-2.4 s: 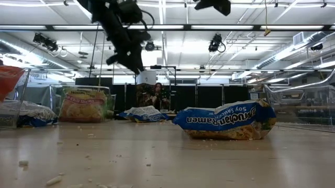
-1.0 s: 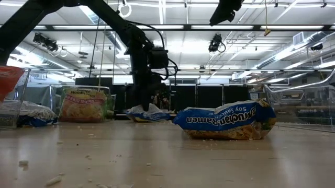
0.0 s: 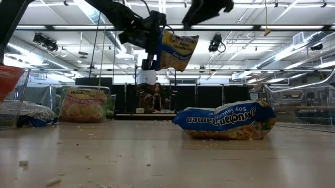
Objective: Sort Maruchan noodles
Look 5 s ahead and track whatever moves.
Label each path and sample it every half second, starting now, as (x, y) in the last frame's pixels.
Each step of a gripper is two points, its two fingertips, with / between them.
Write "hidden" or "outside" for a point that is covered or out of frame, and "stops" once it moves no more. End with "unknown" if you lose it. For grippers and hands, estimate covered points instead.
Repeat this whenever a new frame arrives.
blue soy sauce ramen packet: (176, 51) (182, 52) (187, 54) (220, 50) (287, 52) (310, 90) (305, 98) (302, 98) (299, 99) (301, 102) (302, 103)
pink chili shrimp ramen packet: (83, 105) (83, 105) (83, 105) (83, 105) (82, 105) (78, 105) (65, 105) (63, 105) stops
green-edged ramen packet: (98, 106) (98, 106) (98, 106) (98, 106) (98, 106) (97, 106) (91, 107) stops
clear plastic bin: (83, 104) (83, 104) (83, 104) (83, 104) (83, 104) (80, 104) (70, 104) stops
robot's left gripper: (172, 48)/(172, 47) (178, 46)/(178, 45) (182, 48)/(183, 44) (162, 51)/(165, 42) (131, 79)/(134, 76) (99, 105)/(101, 106) (75, 104)/(74, 105) (72, 97)/(72, 97) (102, 75)/(105, 73) (109, 65)/(110, 61) (146, 48)/(148, 40)
robot's right gripper: (188, 25)/(183, 24) (189, 47)/(183, 44) (189, 45)/(188, 45) (221, 35)/(220, 36) (287, 38)/(287, 39) (304, 79)/(304, 79) (300, 87)/(300, 87) (297, 90)/(296, 90) (293, 93)/(292, 93) (292, 84)/(289, 82) (253, 50)/(251, 55)

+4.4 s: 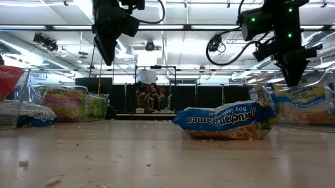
blue soy sauce ramen packet: hidden hidden hidden hidden (238, 109) (195, 83) (233, 10) (277, 36) (230, 97) (230, 111) (230, 111)
robot's left gripper: (109, 66)/(111, 62) (131, 55)/(132, 49) (110, 4)/outside outside outside outside outside outside outside outside outside
robot's right gripper: (294, 88)/(291, 86) (265, 54)/(264, 59) (218, 89)/(228, 92) (209, 115)/(222, 113) (207, 120)/(208, 120) (195, 65)/(195, 65) outside (260, 19)/(260, 19) (223, 79)/(221, 78) (216, 60)/(215, 62) (224, 99)/(220, 92)

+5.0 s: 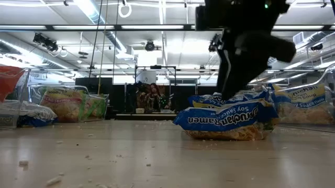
blue soy sauce ramen packet: (230, 111) (241, 100) (280, 39) (320, 67) (333, 100) (334, 108) (332, 113) stops
blue soy sauce ramen packet: (228, 122) (228, 122) (228, 122) (228, 122) (228, 122) (228, 122) (228, 122) (228, 122) (228, 122) (228, 122) (232, 102)
robot's right gripper: (224, 99)/(220, 92) (232, 94)/(232, 94) (270, 23)/(269, 23) (319, 44)/(319, 44) outside outside outside (303, 32)/(287, 38) (249, 41)/(238, 46) (252, 109)/(239, 104) (236, 109)/(236, 109)

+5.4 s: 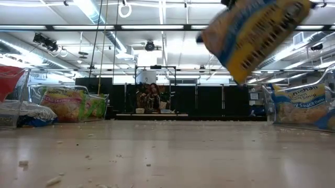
blue soy sauce ramen packet: (253, 31) (237, 52) (188, 107) (178, 119) (174, 118) (173, 118) (179, 118) (186, 118) (183, 118) (173, 119) (167, 118)
robot's right gripper: (233, 11)/(233, 12) (223, 26)/(223, 26) (151, 80)/(156, 85) (213, 97)/(201, 93) (211, 126)/(200, 117) (189, 116)/(182, 105) (209, 120)/(199, 111) (216, 119)/(205, 111) (216, 124)/(207, 118) (208, 106)/(196, 97) (198, 127)/(184, 113)

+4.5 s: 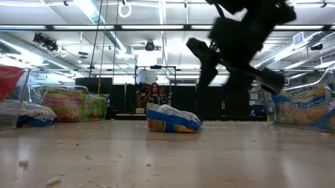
blue soy sauce ramen packet: (173, 119) (167, 118) (210, 90) (287, 43) (329, 70) (325, 100) (323, 103) stops
blue soy sauce ramen packet: (27, 114) (27, 114) (27, 114) (27, 114) (27, 114) (27, 114) (29, 114) (34, 114) (46, 114) (85, 114) (124, 115)
robot's left gripper: outside outside outside outside outside outside (63, 21)/(72, 13) (38, 88)/(54, 89) (65, 113)/(81, 110) (135, 91)/(147, 79) (100, 61)/(109, 53)
robot's right gripper: (208, 106)/(196, 97) (198, 127)/(184, 113) (181, 96)/(181, 95) (288, 25)/(287, 26) outside outside (271, 16)/(268, 23) outside outside (216, 12)/(216, 17) (156, 77)/(161, 80)

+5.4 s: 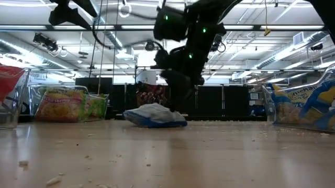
blue soy sauce ramen packet: (155, 116) (172, 115) (190, 114) (189, 114) (201, 91) (216, 63) (240, 53) (276, 72) (299, 94) (297, 104) (297, 105)
robot's left gripper: (92, 29)/(98, 18) (77, 35)/(82, 25) (78, 23)/(81, 12) (80, 23)/(85, 13) (81, 23)/(87, 13) (89, 13)/(93, 2) (90, 10)/outside outside outside outside outside
robot's right gripper: (172, 110)/(177, 108) (193, 93)/(192, 91) (216, 111)/(211, 106) (217, 124)/(209, 113) (192, 113)/(191, 105) (178, 55)/(178, 55) (247, 12)/(247, 12) (325, 33)/(325, 33) (302, 77)/(302, 77) (300, 83)/(296, 85) (328, 92)/(324, 94)

